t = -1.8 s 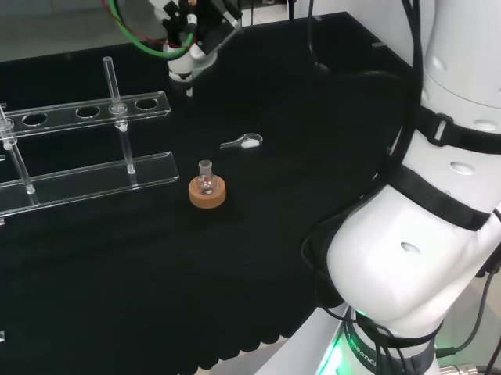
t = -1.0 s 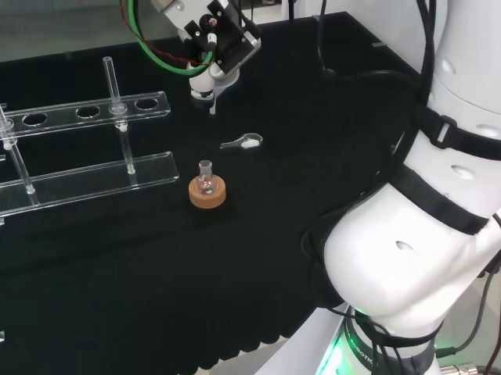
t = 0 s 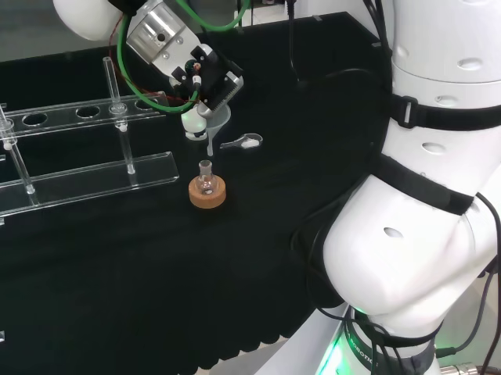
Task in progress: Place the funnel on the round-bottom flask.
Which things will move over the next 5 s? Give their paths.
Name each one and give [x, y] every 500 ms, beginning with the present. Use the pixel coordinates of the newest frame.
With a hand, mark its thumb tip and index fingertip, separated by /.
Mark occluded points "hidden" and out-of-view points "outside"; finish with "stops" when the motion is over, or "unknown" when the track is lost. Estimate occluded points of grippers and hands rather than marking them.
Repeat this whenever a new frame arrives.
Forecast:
translucent plastic funnel: [208, 125] [204, 124] [202, 125] [205, 130] [204, 130] [201, 133] [199, 135] [200, 137] [203, 137] [205, 139] [207, 142]
white and black robot hand: [197, 146]/[215, 126] [193, 145]/[211, 124] [193, 147]/[210, 126] [196, 152]/[213, 131] [194, 152]/[211, 131] [192, 154]/[209, 133] [190, 156]/[207, 135] [191, 158]/[207, 137] [194, 158]/[211, 137] [196, 159]/[213, 139] [199, 162]/[216, 142]

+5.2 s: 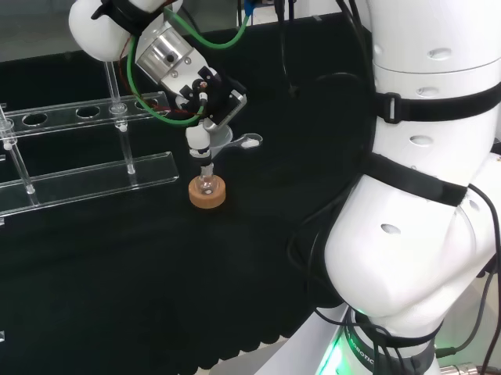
translucent plastic funnel: [209, 143] [211, 143] [211, 144] [211, 146] [212, 145] [215, 149] [208, 147] [204, 151] [207, 156] stops
white and black robot hand: [202, 162]/[218, 143] [204, 162]/[221, 143] [204, 163]/[220, 144] [204, 166]/[219, 146] [205, 165]/[221, 145] [208, 168]/[224, 149] [200, 167]/[217, 147] [193, 171]/[211, 150] [194, 175]/[215, 153] [186, 167]/[213, 143] [189, 152]/[222, 130]

